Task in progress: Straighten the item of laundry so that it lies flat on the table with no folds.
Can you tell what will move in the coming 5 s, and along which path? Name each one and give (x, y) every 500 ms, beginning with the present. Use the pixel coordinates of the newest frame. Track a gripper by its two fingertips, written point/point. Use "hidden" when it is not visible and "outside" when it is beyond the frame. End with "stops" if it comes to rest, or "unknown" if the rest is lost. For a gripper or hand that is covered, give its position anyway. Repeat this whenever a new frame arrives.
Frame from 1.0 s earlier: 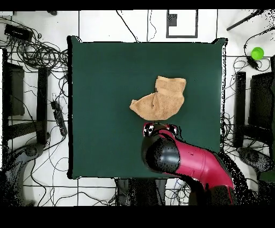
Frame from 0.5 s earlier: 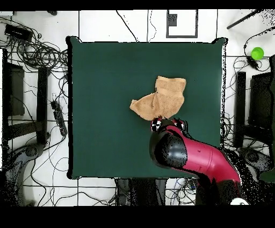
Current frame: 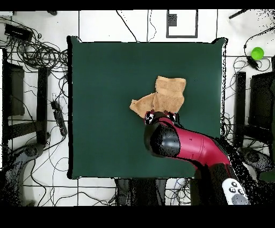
gripper: (155, 110)/(165, 111) (149, 99)/(159, 99) (146, 89)/(155, 89) (134, 91)/(144, 91) (123, 94)/(132, 93) (121, 90)/(130, 89) (127, 84)/(136, 83) (133, 81)/(141, 81) (132, 86)/(140, 85) (131, 87)/(140, 87) (131, 88)/(140, 87)

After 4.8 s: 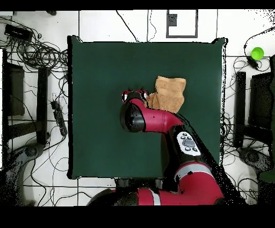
gripper: (131, 87)/(140, 87) (130, 91)/(138, 90) (130, 96)/(138, 95) (131, 97)/(139, 96) (134, 100)/(142, 100) (133, 98)/(141, 98) (133, 97)/(141, 97) (130, 99)/(138, 98) (124, 102)/(132, 101) (119, 107)/(127, 106) (119, 108)/(127, 106)

